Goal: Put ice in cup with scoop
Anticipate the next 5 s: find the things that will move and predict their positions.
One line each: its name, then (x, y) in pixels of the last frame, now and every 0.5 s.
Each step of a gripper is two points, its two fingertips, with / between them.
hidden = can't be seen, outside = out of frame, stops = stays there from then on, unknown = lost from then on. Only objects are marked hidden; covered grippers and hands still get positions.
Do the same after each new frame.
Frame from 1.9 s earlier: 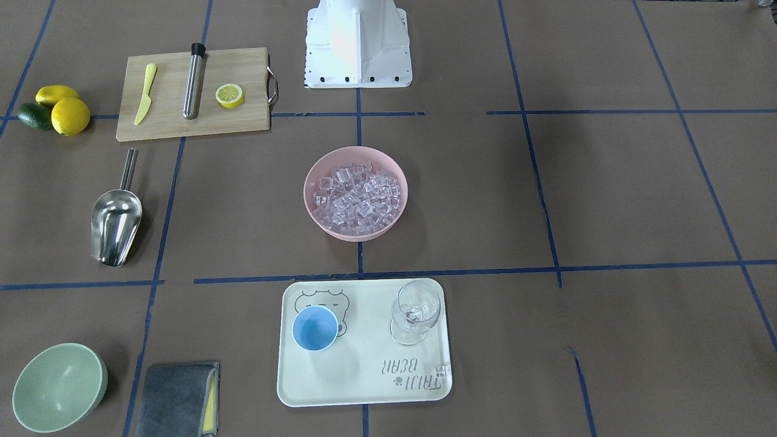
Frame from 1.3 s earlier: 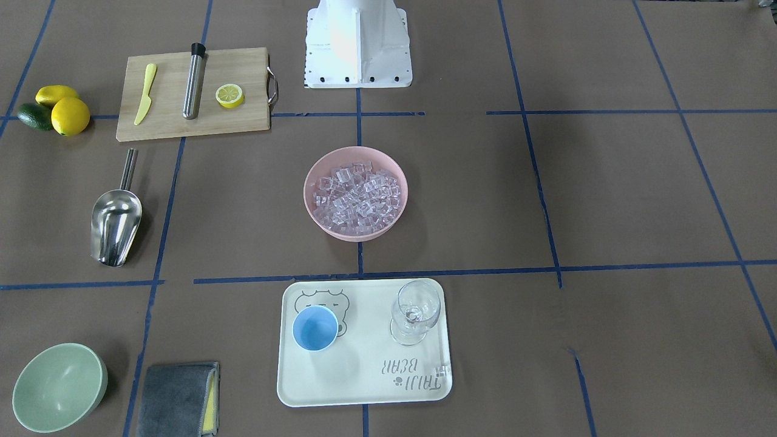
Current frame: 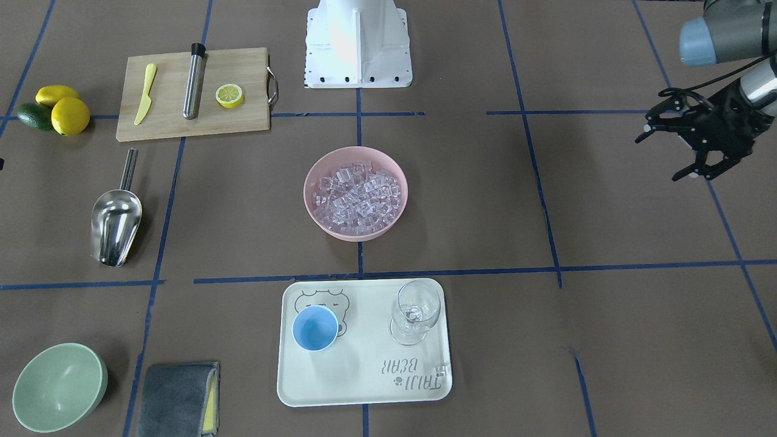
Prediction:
metal scoop: (118, 216) (118, 216) (118, 216) (118, 216) (118, 216) (118, 216) (118, 216) (118, 216) (123, 210) (132, 199) (142, 188)
robot's left gripper: (665, 178)/(632, 143) (552, 192)/(537, 151) (471, 200)/(465, 161) (431, 209)/(425, 175) (422, 214)/(413, 180) (418, 215)/(409, 180) stops
robot's right gripper: (3, 166)/outside (37, 161)/outside (69, 146)/(25, 157) (90, 139)/(47, 149) (113, 136)/(70, 144) (134, 139)/(90, 143) (152, 148)/(108, 148) (154, 162)/(114, 160) (150, 168)/(121, 167) (140, 168)/(131, 168) (146, 149)/(136, 151)

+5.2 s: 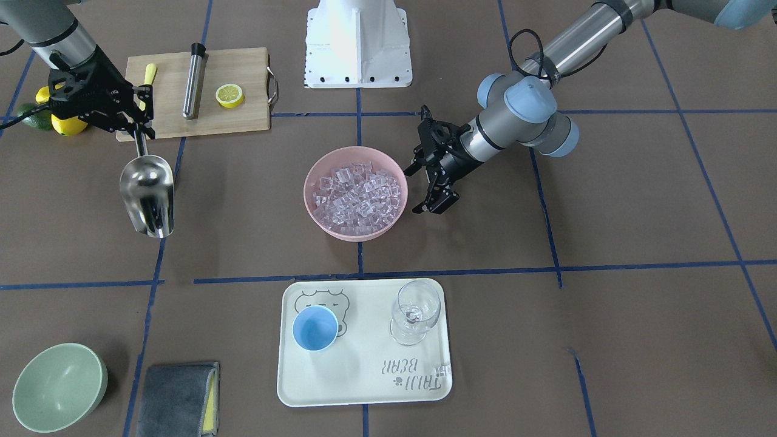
metal scoop: (146, 183) (204, 166) (262, 150) (285, 141) (291, 135) (293, 139) (296, 145) (306, 150) (317, 158) (324, 166) (327, 169)
robot's right gripper: (153, 139)/(143, 142) (185, 119)/(177, 126) (230, 116)/(222, 124) (258, 104)/(251, 111) (241, 93)/(234, 100) (241, 93)/(234, 101) (245, 101)/(239, 109) (256, 108)/(250, 116) (264, 120)/(259, 128) (264, 130)/(259, 138) (267, 133)/(261, 140)

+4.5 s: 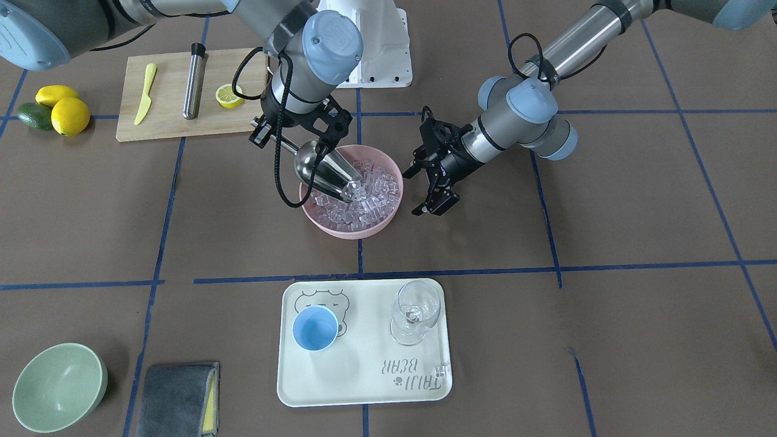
metal scoop: (324, 166) (327, 168) (330, 171) (333, 173) (335, 175) (336, 176) (337, 177) (327, 171) (308, 200) (287, 238) (276, 261)
robot's right gripper: (264, 130)/(259, 137) (267, 133)/(261, 140) (280, 139)/(273, 147) (286, 140)/(279, 147) (292, 143)/(285, 150) (295, 145)/(288, 152) (301, 146)/(294, 152) (295, 138)/(288, 145) (258, 150)/(249, 156) (248, 182)/(237, 187) (245, 201)/(234, 206)

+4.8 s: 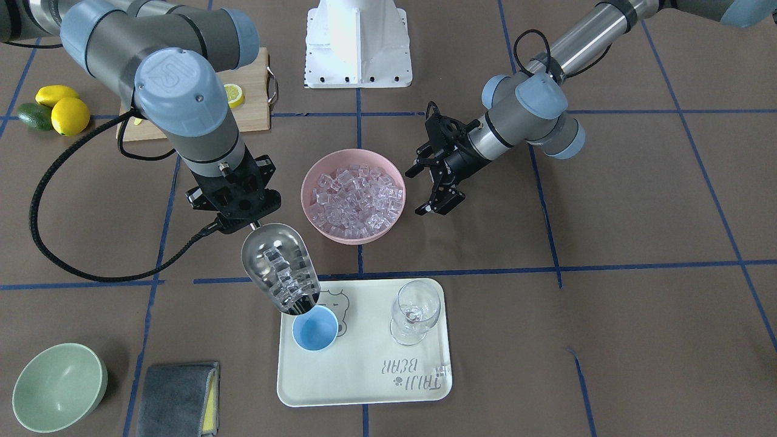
metal scoop: (276, 259) (276, 264) (276, 270) (274, 273) (245, 258) (216, 243) (188, 229) (163, 218) (137, 206) (130, 201) (133, 201)
robot's left gripper: (417, 215)/(407, 181) (417, 215)/(407, 181) (418, 215)/(408, 181) (417, 215)/(408, 180) (417, 214)/(407, 180) (418, 215)/(408, 180) (423, 216)/(413, 182) (435, 215)/(427, 177) (462, 221)/(451, 182) (494, 227)/(479, 188) (571, 221)/(547, 185)
robot's right gripper: (250, 199)/(239, 204) (238, 196)/(227, 203) (233, 194)/(222, 201) (222, 198)/(211, 205) (217, 195)/(206, 203) (202, 179)/(190, 185) (184, 169)/(171, 170) (171, 174)/(160, 174) (150, 158)/(140, 157) (155, 151)/(145, 151) (158, 152)/(148, 151)

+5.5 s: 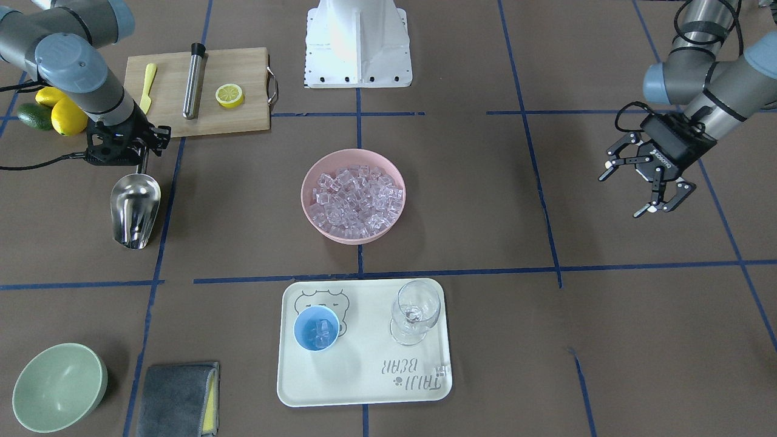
robot's left gripper: (636, 216)/(604, 183) (726, 202)/(683, 178) outside/(732, 165) outside/(759, 142) outside outside outside outside outside outside outside
robot's right gripper: (160, 152)/(148, 152) (168, 149)/(131, 149) (133, 152)/(88, 150) (55, 155)/(7, 151) outside outside outside outside outside outside outside

